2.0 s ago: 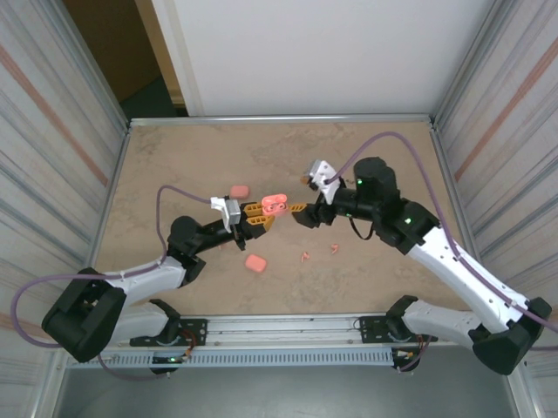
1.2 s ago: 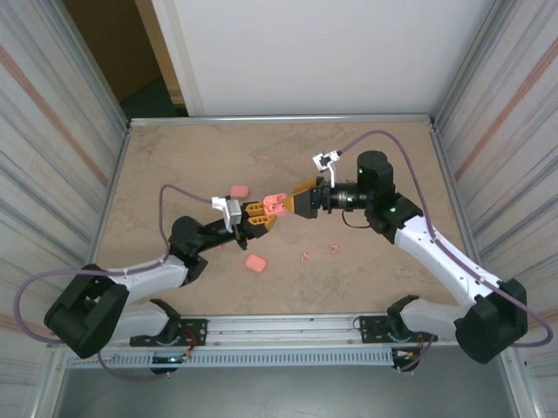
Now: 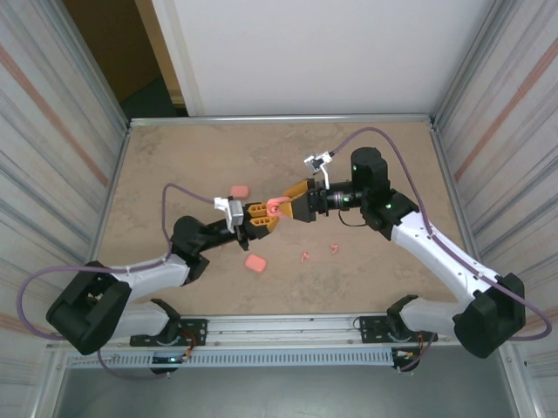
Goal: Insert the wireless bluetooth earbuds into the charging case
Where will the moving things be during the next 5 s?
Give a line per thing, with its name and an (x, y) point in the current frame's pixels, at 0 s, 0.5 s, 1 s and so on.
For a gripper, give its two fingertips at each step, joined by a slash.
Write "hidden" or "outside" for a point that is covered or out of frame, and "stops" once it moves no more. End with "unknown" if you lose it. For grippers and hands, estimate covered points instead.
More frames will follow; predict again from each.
pink charging case: (279, 207) (280, 209) (284, 201) (285, 192) (283, 189) (289, 186) (292, 189) (294, 192) stops
robot's left gripper: (276, 212)/(277, 218) (276, 212)/(278, 218) (280, 202)/(283, 206) (281, 195)/(284, 197) (280, 192)/(284, 193) (288, 189)/(292, 189) (290, 192)/(294, 193) (284, 192)/(294, 193) (280, 185)/(291, 186) (255, 175)/(271, 178) (212, 182)/(236, 184)
robot's right gripper: (281, 207)/(284, 196) (284, 212)/(287, 198) (307, 200)/(318, 187) (344, 197)/(361, 197) (355, 198)/(372, 201) (356, 203)/(373, 207) (356, 206)/(375, 209) (356, 207)/(376, 210) (356, 207)/(376, 209) (323, 223)/(345, 216) (283, 237)/(307, 223)

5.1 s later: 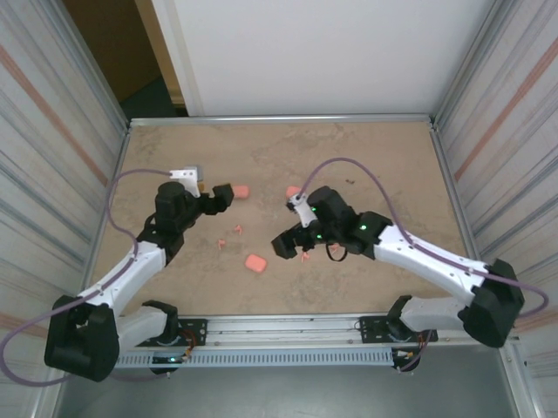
pink charging case: (255, 263) hidden hidden hidden hidden hidden (273, 230) (290, 214) (297, 208) hidden hidden
robot's left gripper: (205, 186)/(230, 186) (187, 198)/(212, 194) (186, 200)/(212, 196) (187, 202)/(212, 197) (187, 202)/(212, 197) (191, 204)/(215, 200) (215, 197)/(234, 199) (256, 202)/(268, 210) (284, 204)/(292, 212) (295, 207)/(301, 213) (300, 208)/(304, 212)
robot's right gripper: (275, 243)/(298, 226) (257, 261)/(276, 240) (251, 270)/(265, 247) (253, 274)/(265, 254) (256, 273)/(264, 257) (261, 268)/(267, 257) (276, 233)/(282, 221) (297, 217)/(304, 204) (302, 215)/(309, 202) stops

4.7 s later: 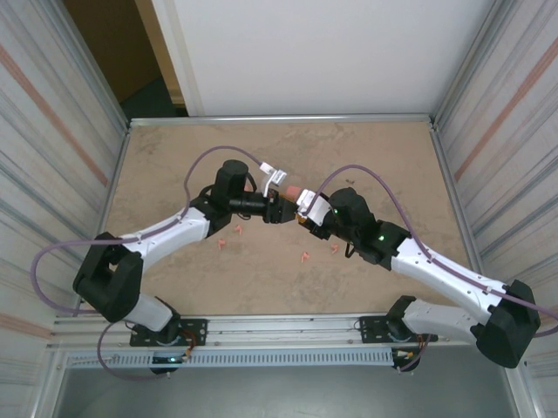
pink charging case: hidden hidden (305, 200) (300, 197) (297, 195) (296, 196) (296, 196) (296, 196) (292, 198) (280, 201) (271, 201)
robot's left gripper: (298, 207)/(303, 212) (302, 209)/(303, 211) (303, 206)/(305, 208) (297, 201)/(299, 204) (295, 202)/(296, 206) (294, 200)/(295, 205) (294, 200)/(295, 205) (295, 202)/(296, 206) (292, 204)/(293, 209) (276, 208)/(278, 214) (268, 208)/(270, 214)
robot's right gripper: (303, 213)/(310, 200) (304, 213)/(311, 200) (306, 213)/(320, 194) (315, 211)/(336, 190) (308, 198)/(319, 186) (305, 194)/(315, 184) (303, 188)/(314, 178) (302, 181)/(314, 171) (309, 180)/(321, 171) (319, 206)/(332, 199) (303, 241)/(316, 236)

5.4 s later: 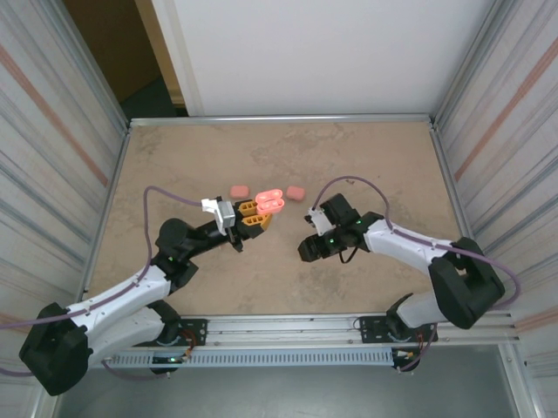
pink charging case: (269, 202) (270, 202) (270, 203) (270, 203) (270, 203) (273, 204) (281, 206) stops
pink earbud: hidden hidden hidden hidden hidden hidden hidden (298, 213) (289, 203) (281, 201) (278, 201)
robot's left gripper: (268, 209)/(271, 215) (268, 209)/(271, 215) (269, 210)/(271, 216) (269, 210)/(271, 216) (269, 210)/(271, 216) (270, 210)/(273, 216) (278, 211)/(280, 217) stops
robot's right gripper: (301, 255)/(313, 250) (299, 256)/(310, 251) (299, 256)/(309, 252) (300, 257)/(308, 253) (303, 255)/(308, 253) (302, 246)/(306, 243) (302, 227)/(306, 224) (303, 217)/(306, 212) (291, 202)/(294, 197) (282, 201)/(285, 196) (280, 202)/(283, 197)

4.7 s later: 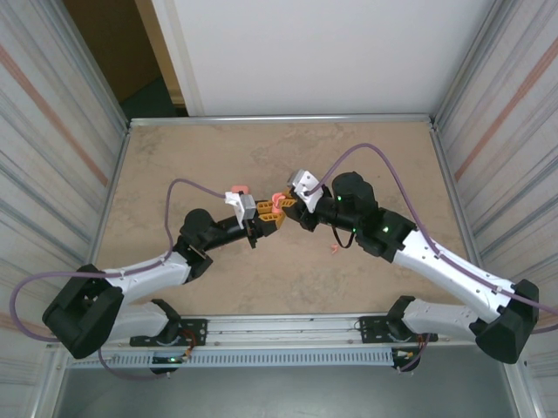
robot's right gripper: (281, 201)/(284, 195) (279, 205)/(282, 199) (275, 211)/(282, 196) (284, 202)/(300, 178) (311, 189)/(333, 177) (331, 219)/(352, 219) (334, 242)/(349, 245) (333, 244)/(344, 246) (330, 244)/(340, 245) stops

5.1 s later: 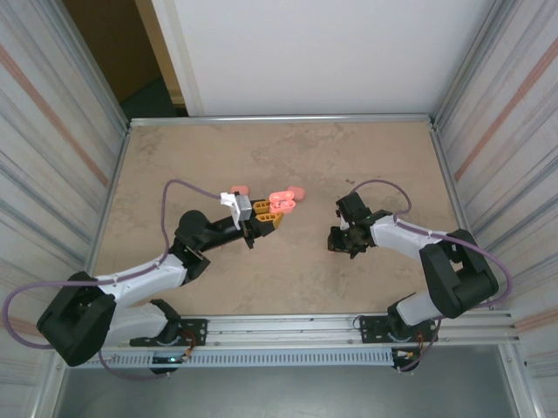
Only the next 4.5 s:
pink earbud: hidden hidden hidden (329, 193) (318, 193) (304, 196) (297, 199) (292, 201) (290, 204) (289, 206)
robot's right gripper: (332, 246)/(337, 246) (333, 240)/(337, 239) (326, 216)/(330, 214) (328, 195)/(333, 191) (317, 195)/(320, 189) (303, 199)/(306, 192) (297, 199)/(300, 192) (295, 200)/(298, 193) (293, 201)/(296, 194) (292, 204)/(295, 196)

